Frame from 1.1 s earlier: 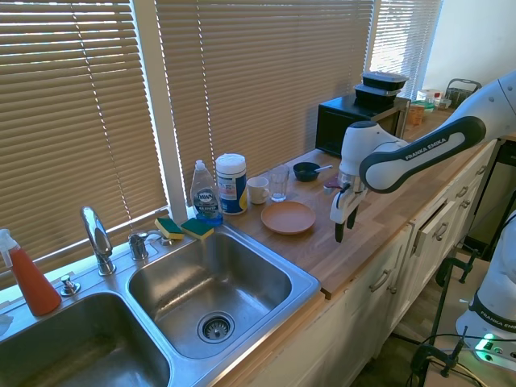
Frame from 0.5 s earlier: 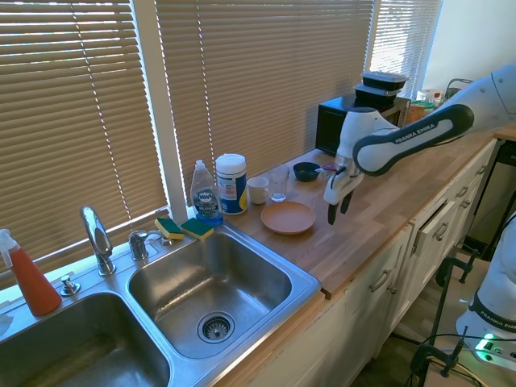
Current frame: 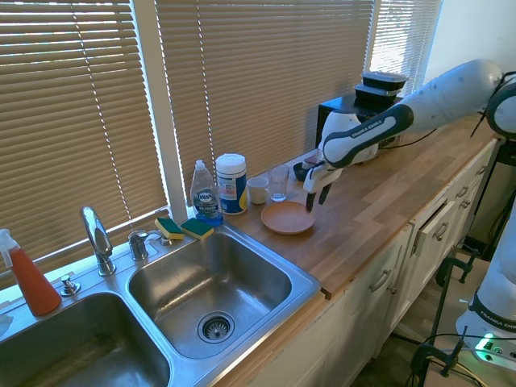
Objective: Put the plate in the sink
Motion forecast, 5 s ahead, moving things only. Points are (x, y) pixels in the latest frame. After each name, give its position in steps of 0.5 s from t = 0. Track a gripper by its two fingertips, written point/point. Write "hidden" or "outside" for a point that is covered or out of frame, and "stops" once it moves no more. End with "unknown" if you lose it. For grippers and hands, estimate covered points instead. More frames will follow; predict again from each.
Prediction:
orange plate: (288, 218) (288, 218) (287, 218) (287, 219) (286, 220) (284, 222) (286, 223) (283, 221) (267, 221) (241, 247) (210, 292)
gripper: (319, 206)/(307, 214) (306, 204)/(296, 212) (303, 208)/(295, 213) (303, 210)/(294, 216) (300, 213)/(294, 217) (298, 217)/(295, 218) (297, 215)/(297, 215) (294, 211)/(294, 211) (286, 207)/(286, 207) (257, 227)/(257, 227) (222, 268)/(222, 268)

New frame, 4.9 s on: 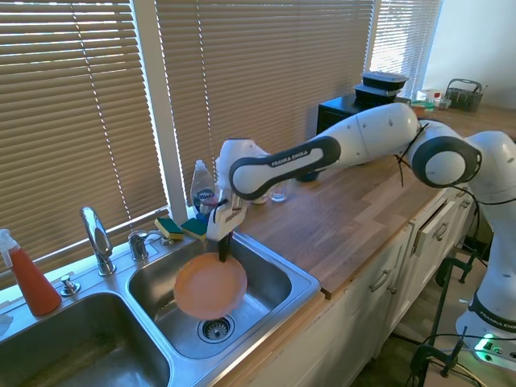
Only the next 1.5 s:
orange plate: (210, 286) (210, 316) (211, 327) (213, 331)
gripper: (224, 261)/(224, 261) (220, 296)/(220, 296) (219, 298)/(218, 298) (217, 282)/(212, 288)

